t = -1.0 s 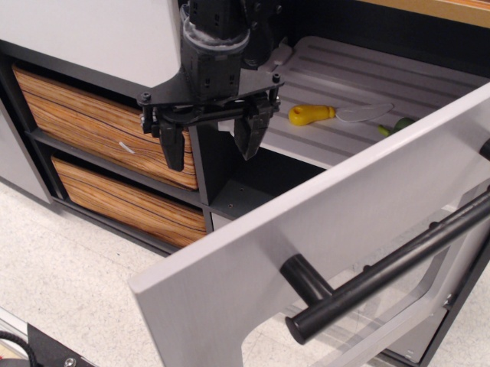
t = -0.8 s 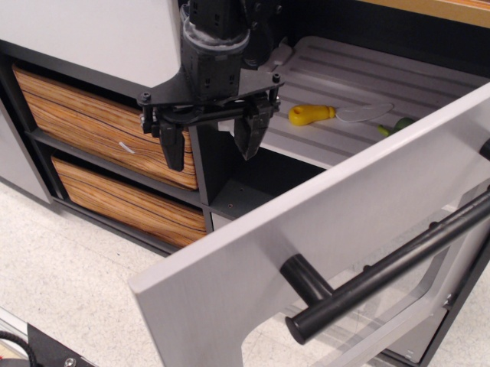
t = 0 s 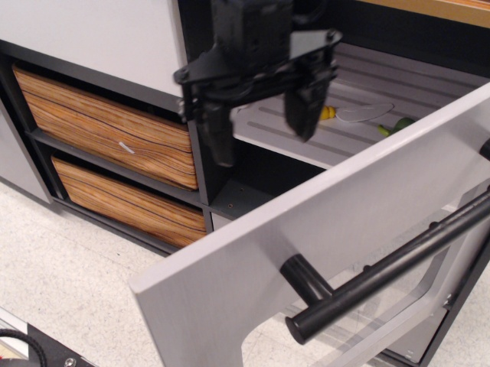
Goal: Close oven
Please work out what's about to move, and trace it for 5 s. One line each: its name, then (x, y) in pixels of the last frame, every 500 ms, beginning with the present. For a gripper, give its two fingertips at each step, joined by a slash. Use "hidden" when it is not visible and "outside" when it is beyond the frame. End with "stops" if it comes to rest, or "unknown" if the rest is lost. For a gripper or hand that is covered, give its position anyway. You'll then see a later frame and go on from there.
gray oven door with black handle: (337, 268) (337, 268) (337, 268) (336, 266) (331, 258) (308, 203) (307, 176) (308, 161) (324, 142) (327, 139) (329, 138)
black robot gripper: (225, 164)/(305, 140) (289, 169)/(377, 130) (332, 178)/(438, 138) (400, 227)/(481, 181) (352, 236)/(438, 196) (316, 167)/(394, 130) (286, 187)/(363, 161) (266, 201)/(340, 182) (263, 162)/(331, 137) (254, 165)/(326, 138) (249, 167)/(323, 139)

